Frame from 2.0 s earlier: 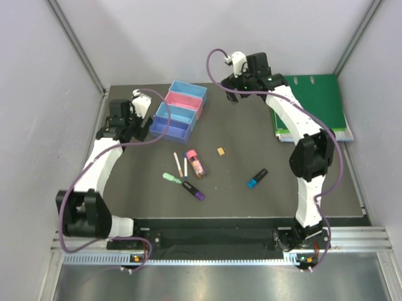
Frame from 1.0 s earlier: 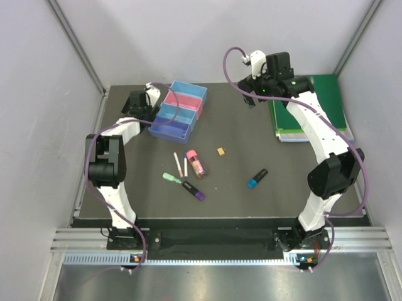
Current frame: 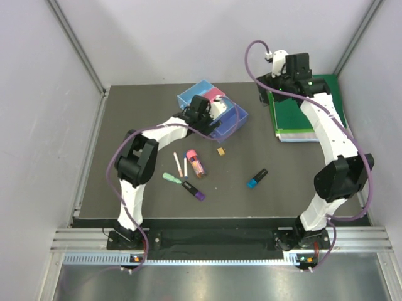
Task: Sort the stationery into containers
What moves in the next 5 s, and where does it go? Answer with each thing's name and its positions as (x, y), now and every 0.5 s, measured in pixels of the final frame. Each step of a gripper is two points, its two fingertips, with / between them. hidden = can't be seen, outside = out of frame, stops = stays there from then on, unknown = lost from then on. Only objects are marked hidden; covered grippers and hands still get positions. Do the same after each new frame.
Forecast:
four-compartment drawer organizer: (212, 110) (216, 108) (217, 108) (216, 108) (214, 110) (211, 119) (216, 127) (219, 134) (217, 134) (216, 134) (213, 132)
small yellow eraser: (221, 151) (221, 151) (221, 151) (221, 151) (221, 151) (221, 151) (221, 153) (219, 158) stops
robot's left gripper: (197, 115)/(207, 129) (188, 112)/(200, 126) (184, 84)/(197, 96) (185, 88)/(197, 100) (187, 91)/(197, 103) (192, 107)/(200, 119) (200, 115)/(206, 127) (202, 123)/(210, 133) (197, 120)/(206, 130) (193, 122)/(203, 132) (190, 123)/(199, 133)
robot's right gripper: (261, 100)/(282, 91) (264, 99)/(285, 92) (264, 101)/(285, 93) (263, 103)/(284, 95) (263, 105)/(284, 98) (262, 104)/(283, 96) (262, 106)/(283, 98) (257, 118)/(277, 109) (252, 133)/(268, 123) (249, 131)/(264, 121) (245, 123)/(260, 114)

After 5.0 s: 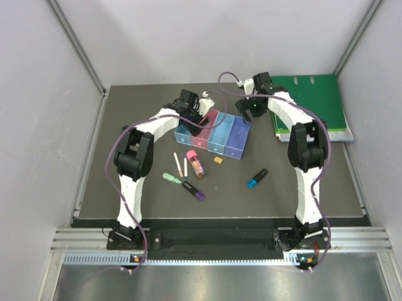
four-compartment drawer organizer: (213, 132) (214, 127) (216, 124) (216, 124) (216, 124) (216, 124) (216, 124) (216, 124) (218, 124) stops
robot's left gripper: (190, 123)/(200, 133) (192, 119)/(202, 129) (195, 114)/(204, 124) (194, 114)/(204, 124) (176, 98)/(189, 108) (160, 111)/(172, 120) (163, 111)/(174, 120) (166, 110)/(177, 119) (168, 110)/(179, 119) (171, 110)/(182, 119) (174, 116)/(184, 125)
robot's right gripper: (245, 123)/(260, 113) (242, 112)/(258, 103) (242, 108)/(258, 99) (243, 109)/(259, 100) (249, 102)/(267, 92) (258, 108)/(276, 99) (257, 116)/(274, 106) (256, 129)/(272, 119) (255, 126)/(271, 116) (256, 124)/(272, 114) (259, 128)/(275, 117)

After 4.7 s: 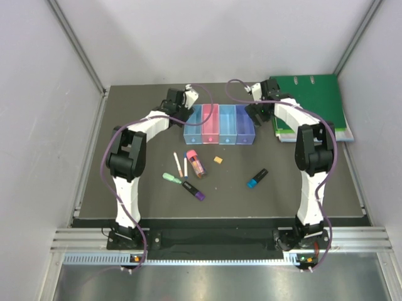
robot's left gripper: (171, 111)/(182, 120) (174, 117)/(185, 126) (174, 121)/(185, 130) (169, 114)/(181, 123) (159, 107)/(172, 116) (139, 116)/(155, 127) (126, 122)/(148, 136) (124, 125)/(145, 140) (123, 124)/(144, 140) (123, 123)/(144, 139) (123, 120)/(144, 137)
robot's right gripper: (256, 125)/(273, 115) (259, 128)/(275, 117) (259, 129)/(275, 118) (257, 128)/(274, 117) (258, 121)/(275, 107) (237, 154)/(243, 135) (225, 162)/(231, 143) (221, 164)/(227, 146) (217, 167)/(222, 151) (218, 163)/(219, 159) (219, 163)/(220, 160)

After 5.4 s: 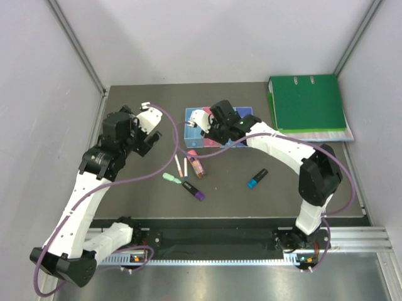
robot's left gripper: (126, 123)/(146, 139) (126, 124)/(146, 140) (127, 125)/(147, 140) (132, 130)/(151, 147) (154, 152)/(160, 174) (165, 170)/(163, 190) (172, 164)/(167, 182) (172, 171)/(166, 182) (169, 179)/(165, 187) (169, 178)/(167, 183) (170, 164)/(169, 169)
robot's right gripper: (215, 138)/(217, 135) (224, 119)/(225, 116) (226, 121)/(228, 118) (224, 125)/(233, 110) (239, 105)/(254, 89) (253, 100)/(271, 84) (259, 101)/(278, 86) (269, 100)/(288, 86) (268, 100)/(287, 86) (268, 98)/(289, 84) (269, 97)/(290, 84)

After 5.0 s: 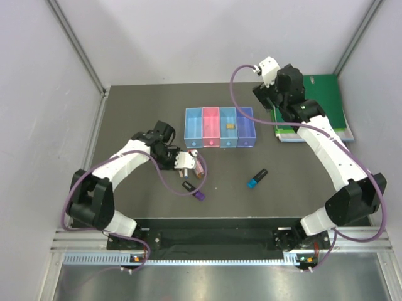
robot's left gripper: (170, 164)/(169, 169) (182, 139)/(183, 144) (214, 119)/(214, 124) (223, 121)/(224, 126) (224, 123)/(226, 127) (225, 126)/(229, 131) (223, 122)/(230, 130) (200, 119)/(206, 134) (173, 141)/(179, 162) (167, 142)/(172, 164) (148, 136)/(158, 157)
robot's right gripper: (269, 97)/(290, 84) (278, 93)/(300, 80) (285, 97)/(307, 86) (291, 99)/(314, 89) (294, 103)/(319, 94) (296, 103)/(321, 95) (296, 105)/(321, 97) (283, 127)/(304, 114) (252, 154)/(266, 135) (232, 161)/(243, 143) (209, 166)/(219, 149)

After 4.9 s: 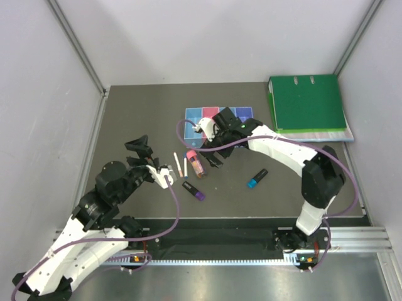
pink-capped pencil tube: (196, 164) (196, 164) (196, 164) (196, 164) hidden hidden hidden hidden (246, 124) (242, 125) (237, 126)
robot's left gripper: (148, 136)/(158, 157) (146, 136)/(156, 157) (147, 135)/(156, 155) (147, 132)/(157, 153) (147, 133)/(158, 153) (150, 137)/(164, 158) (164, 147)/(174, 171) (176, 150)/(185, 173) (175, 124)/(190, 138) (203, 119)/(206, 135) (211, 114)/(209, 131)
robot's right gripper: (212, 165)/(222, 148) (197, 173)/(208, 157) (195, 176)/(206, 162) (197, 175)/(204, 167) (200, 173)/(206, 165) (208, 160)/(214, 151) (232, 152)/(239, 142) (251, 146)/(259, 135) (253, 142)/(261, 131) (250, 141)/(256, 129) (243, 140)/(248, 129)

